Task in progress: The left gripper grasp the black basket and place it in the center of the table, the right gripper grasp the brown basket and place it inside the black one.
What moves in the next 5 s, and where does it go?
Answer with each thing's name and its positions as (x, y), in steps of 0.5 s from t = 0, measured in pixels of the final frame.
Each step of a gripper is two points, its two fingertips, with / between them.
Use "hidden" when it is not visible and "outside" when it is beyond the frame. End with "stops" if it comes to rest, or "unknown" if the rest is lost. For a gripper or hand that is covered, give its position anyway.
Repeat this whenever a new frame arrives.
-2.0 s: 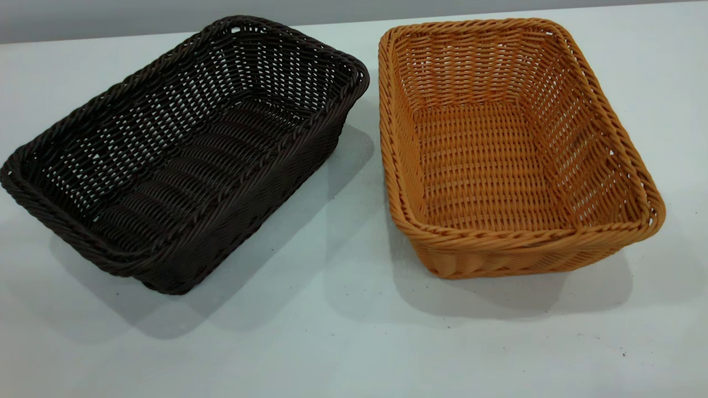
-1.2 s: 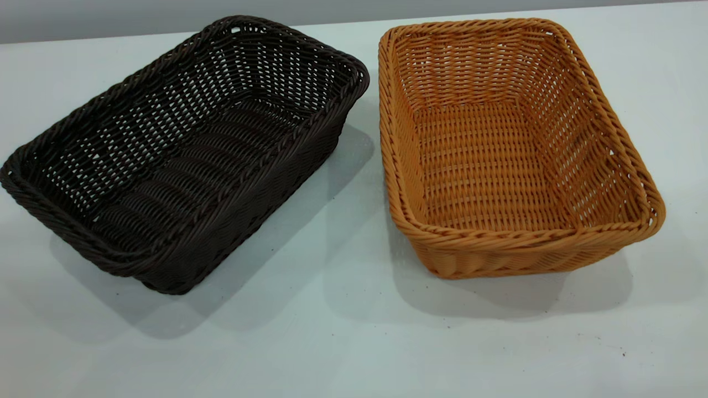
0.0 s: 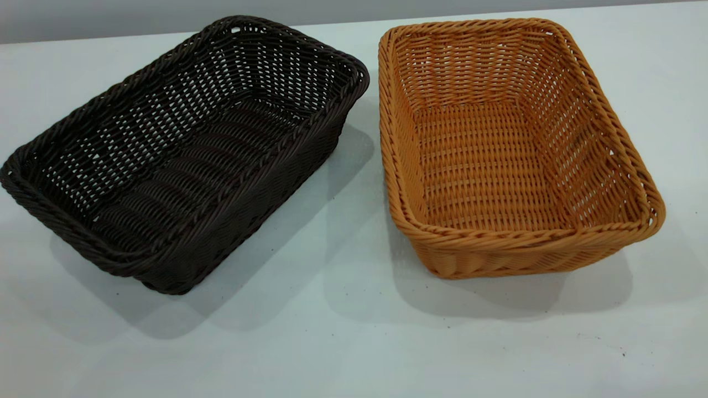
right gripper: outside outside outside outside outside (458, 76)/(481, 181) (433, 118)/(455, 216) (417, 159)/(439, 250) (426, 193)/(450, 280) (442, 210)/(467, 294) (461, 220)/(488, 300)

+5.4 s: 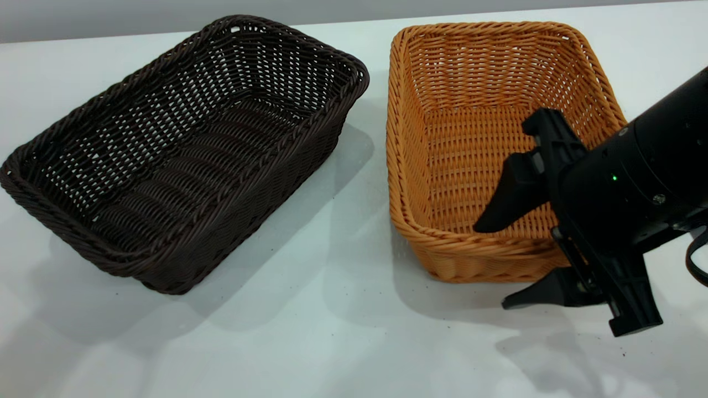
brown wicker basket: (514, 155) (512, 148) (512, 144) (510, 140) (522, 112) (553, 63) (597, 6) hidden hidden hidden hidden
left gripper: outside outside outside outside outside outside outside (230, 140)/(208, 106) (244, 148)/(220, 116) (265, 168)/(243, 142) (270, 184)/(257, 168)
right gripper: (475, 228)/(502, 304) (480, 208)/(499, 272) (487, 217)/(504, 276) (506, 219)/(510, 262) (541, 183)/(540, 217) (592, 115)/(596, 144) (655, 29)/(666, 53) outside outside outside outside

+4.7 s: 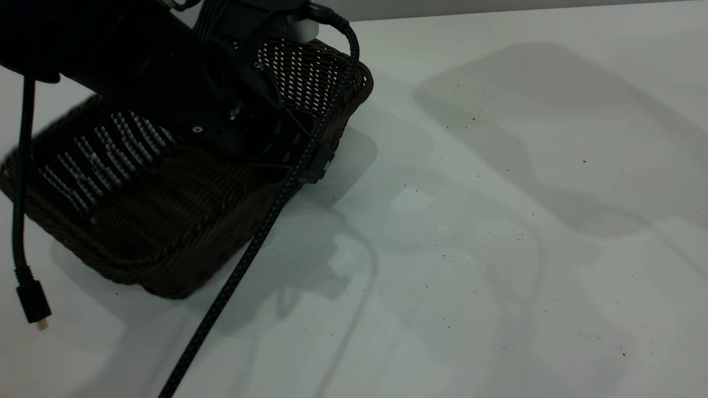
black wicker basket: (190, 160) (207, 169) (249, 187) (245, 193) (267, 177) (283, 180) stops
brown wicker basket: hidden hidden hidden hidden hidden hidden hidden hidden hidden (333, 15) (286, 60)
left gripper: (272, 179)/(253, 157) (268, 203)/(258, 186) (264, 253)/(260, 231) (236, 273)/(237, 252) (245, 258)/(247, 237) (265, 266)/(267, 240) (244, 225)/(279, 187) (196, 113)/(310, 74) outside outside outside

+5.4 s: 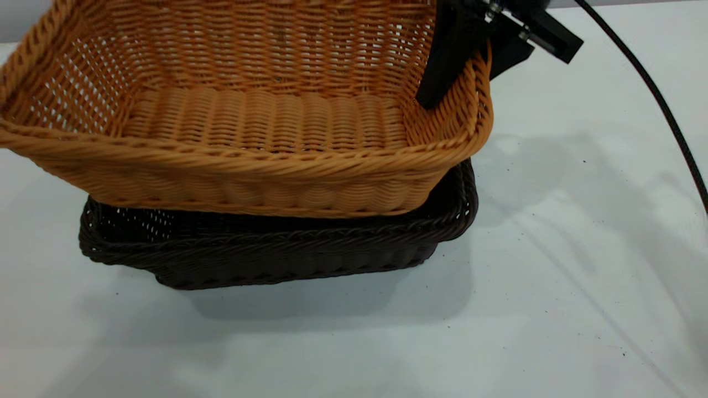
black wicker basket: (283, 178) (284, 177) (286, 173) (285, 184) (288, 184) (290, 184) (300, 184) stops
brown wicker basket: (248, 96) (250, 114) (260, 120) (264, 135) (273, 137) (281, 140) (291, 144) stops
right gripper: (424, 105)/(455, 99) (422, 128)/(453, 122) (423, 131)/(453, 124) (434, 140)/(465, 132) (436, 140)/(466, 133) (424, 128)/(476, 124) (438, 80)/(496, 96) outside outside outside outside

